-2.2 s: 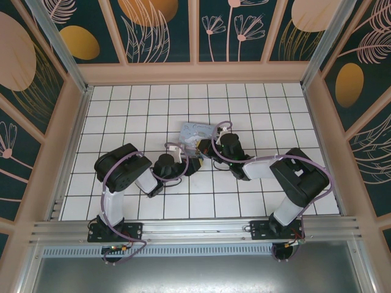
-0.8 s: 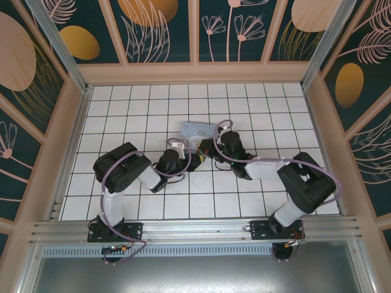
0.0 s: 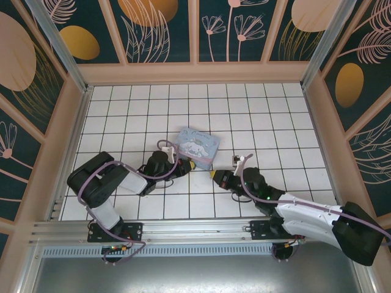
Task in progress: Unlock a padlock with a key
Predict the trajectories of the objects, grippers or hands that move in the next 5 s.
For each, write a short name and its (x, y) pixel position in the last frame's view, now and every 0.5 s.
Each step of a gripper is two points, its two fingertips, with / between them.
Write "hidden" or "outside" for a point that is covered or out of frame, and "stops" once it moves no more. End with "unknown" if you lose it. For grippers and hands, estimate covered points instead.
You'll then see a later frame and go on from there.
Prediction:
small silver key: (209, 172) (208, 183) (208, 183) (206, 182) (204, 179) (203, 177) (205, 176) (203, 175) stops
robot's right gripper: (212, 172)/(212, 172) (210, 183)/(210, 183) (210, 183)/(210, 183) (207, 182)/(207, 182) (206, 179)/(206, 179) (205, 177)/(205, 177) (206, 177)/(206, 177) (205, 176)/(205, 176) stops

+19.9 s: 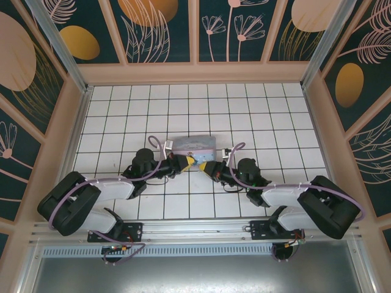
blue cartoon tin box: (194, 151) (192, 149) (191, 148) (191, 148) (189, 147) (188, 143) (188, 142) (189, 143) stops
small blue padlock: (194, 162) (192, 160) (191, 159) (191, 160) (190, 159) (188, 155) (189, 155) (190, 156) stops
small silver key: (199, 164) (196, 162) (195, 161) (196, 161) (195, 161) (193, 157) (194, 156) (195, 158) stops
robot's left gripper: (193, 160)/(193, 160) (191, 157)/(191, 157) (190, 156)/(190, 156) (191, 158)/(191, 158) (189, 158)/(189, 157) (188, 153)/(188, 152) (189, 153)/(189, 153) stops
robot's right gripper: (201, 165)/(201, 165) (198, 162)/(198, 162) (198, 160)/(198, 160) (200, 160)/(200, 160) (197, 160)/(197, 160) (196, 155)/(196, 155) (197, 155)/(197, 155) (197, 156)/(197, 156) stops

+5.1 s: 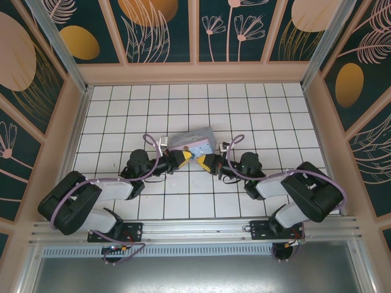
blue cartoon tin box: (192, 145) (192, 144) (192, 144) (192, 144) (192, 145) (191, 144) (191, 138) (193, 139) (194, 139) (193, 137) (191, 136)

